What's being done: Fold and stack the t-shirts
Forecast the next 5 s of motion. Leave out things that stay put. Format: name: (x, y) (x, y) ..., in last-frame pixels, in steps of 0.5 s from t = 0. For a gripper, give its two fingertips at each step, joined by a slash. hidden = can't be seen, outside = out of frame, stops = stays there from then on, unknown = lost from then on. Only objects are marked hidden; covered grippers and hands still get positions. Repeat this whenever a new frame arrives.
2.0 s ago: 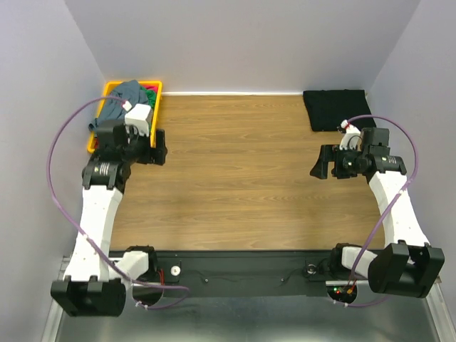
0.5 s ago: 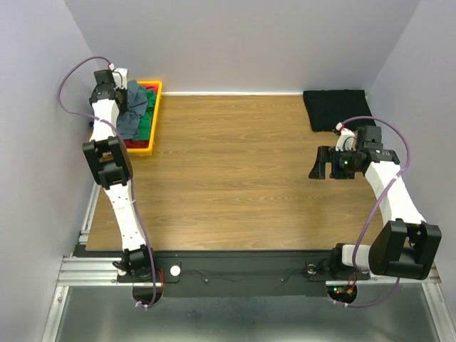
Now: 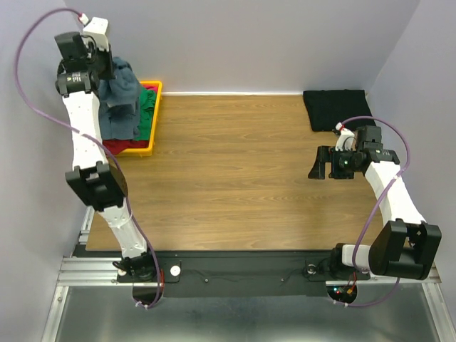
blue-grey t-shirt: (118, 100) (190, 111) (226, 152) (231, 170) (231, 172) (231, 172) (232, 170) (238, 160) (246, 130) (255, 101) (259, 91)
robot's left gripper: (115, 65)/(115, 65) (186, 66)/(186, 66) (197, 104)/(199, 107) (160, 144)/(168, 148) (187, 194)/(193, 205) (198, 191)/(202, 203) (194, 189)/(194, 189) (170, 125)/(170, 125) (155, 112)/(155, 112) (157, 49)/(157, 49) outside
robot's right gripper: (309, 176)/(328, 176) (309, 175)/(328, 175) (308, 176)/(326, 176) (308, 180)/(323, 178) (295, 185)/(308, 182) (296, 182)/(296, 182) (301, 170)/(301, 170) (325, 137)/(325, 137) (344, 128)/(344, 128) (344, 76)/(344, 76) (364, 20)/(364, 20)

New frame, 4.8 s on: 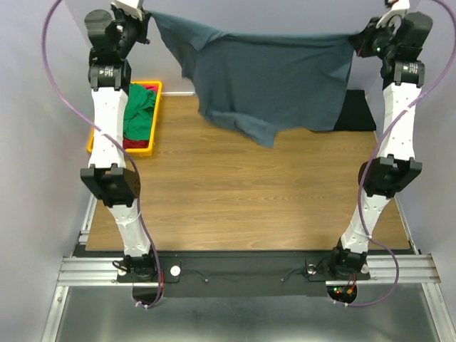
blue-grey t-shirt: (262, 78) (251, 115) (245, 152) (246, 175) (246, 175) (244, 169) (241, 152) (241, 152) (241, 152) (240, 158) (240, 159)
robot's left gripper: (147, 11)/(147, 11) (143, 84)/(143, 84) (160, 196)/(162, 205) (157, 192)/(161, 207) (191, 181)/(194, 189) (190, 162)/(192, 164) (181, 151)/(186, 155) (202, 202)/(205, 212) (210, 217)/(210, 218) (235, 218)/(235, 224) (206, 188)/(208, 194)
robot's right gripper: (355, 36)/(355, 36) (342, 88)/(342, 88) (330, 181)/(336, 175) (331, 185)/(342, 175) (319, 172)/(327, 169) (311, 161)/(316, 160) (308, 143)/(316, 141) (313, 176)/(319, 174) (317, 191)/(323, 189) (317, 192)/(323, 191) (320, 198)/(325, 196)

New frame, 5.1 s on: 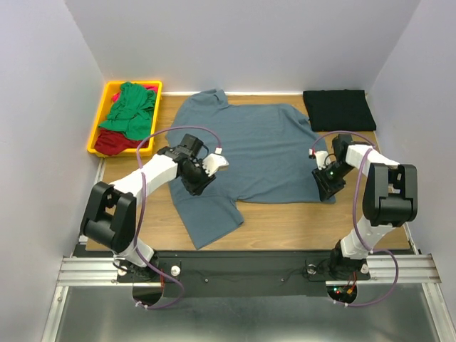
blue-grey t-shirt: (240, 159) (239, 168) (239, 169) (239, 175) (239, 177) (239, 177) (239, 189) (240, 193) stops
robot's left gripper: (198, 188)/(201, 194) (181, 207)/(183, 211) (185, 178)/(188, 183) (177, 197)/(180, 202) (184, 173)/(188, 178) (183, 175)/(186, 179) (176, 199)/(179, 205) (190, 172)/(193, 177) (184, 194)/(187, 199) (192, 135)/(199, 142) (187, 123)/(196, 128)
robot's right gripper: (322, 200)/(326, 198) (331, 212)/(335, 209) (321, 185)/(325, 183) (323, 197)/(327, 194) (319, 170)/(322, 168) (314, 177)/(317, 176) (323, 200)/(326, 199) (313, 165)/(316, 164) (316, 177)/(319, 176) (318, 148)/(324, 147) (315, 149)/(323, 148)

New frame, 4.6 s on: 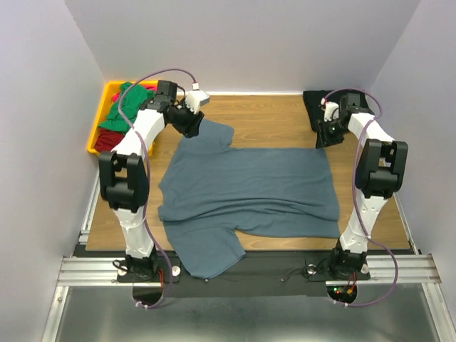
blue-grey t-shirt: (240, 196) (240, 196) (240, 196) (240, 196) (240, 194) (240, 190) (240, 184) (241, 174) (241, 175) (242, 182) (243, 188)
robot's left gripper: (191, 126)/(198, 134) (187, 123)/(196, 128) (189, 116)/(198, 121) (188, 116)/(198, 121) (192, 117)/(199, 121) (197, 118)/(197, 118) (191, 95)/(191, 95) (186, 71)/(186, 71) (184, 87)/(184, 87) (179, 101)/(179, 101) (181, 144)/(181, 144)
robot's right gripper: (316, 148)/(323, 147) (315, 149)/(323, 148) (314, 146)/(326, 145) (315, 147)/(326, 147) (318, 147)/(322, 147) (318, 147)/(318, 147) (322, 121)/(322, 121) (323, 113)/(323, 113) (323, 117)/(323, 117) (325, 119)/(325, 119) (325, 130)/(325, 130)

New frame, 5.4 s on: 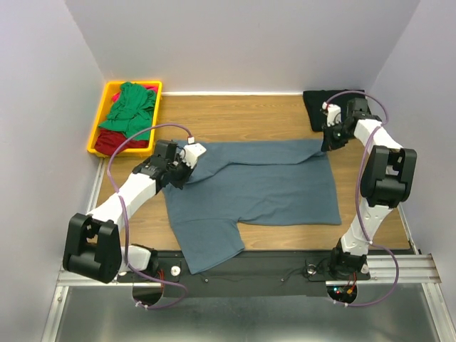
robot's left gripper: (187, 179)/(187, 179) (187, 188)/(187, 188) (189, 183)/(190, 185) (196, 167)/(202, 180) (206, 158)/(213, 165) (204, 157)/(211, 163) (206, 154)/(212, 159) (208, 157)/(214, 163) (204, 157)/(210, 163) (214, 162)/(214, 162) (231, 184)/(233, 189)
robot's right gripper: (322, 149)/(322, 149) (325, 156)/(325, 156) (328, 151)/(328, 151) stops

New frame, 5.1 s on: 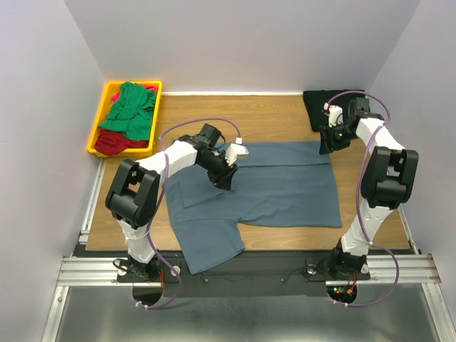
blue-grey t-shirt: (244, 194) (244, 194) (244, 194) (242, 177) (242, 177) (242, 177) (242, 177) (242, 176) (242, 176) (242, 174) (244, 167)
robot's left gripper: (228, 183)/(230, 189) (187, 139)/(193, 142) (182, 149)/(186, 150) (183, 132)/(188, 134) (173, 130)/(184, 141) (170, 199)/(173, 208) (168, 200)/(171, 212) (181, 212)/(179, 224) (183, 216)/(183, 216) (183, 207)/(183, 207) (183, 175)/(183, 175)
robot's right gripper: (320, 153)/(329, 150) (316, 146)/(321, 145) (317, 149)/(322, 148) (313, 137)/(320, 136) (314, 144)/(328, 138) (323, 209)/(330, 201) (328, 215)/(334, 207) (328, 211)/(330, 207) (331, 207)/(331, 207) (336, 206)/(336, 206) (332, 182)/(332, 182)

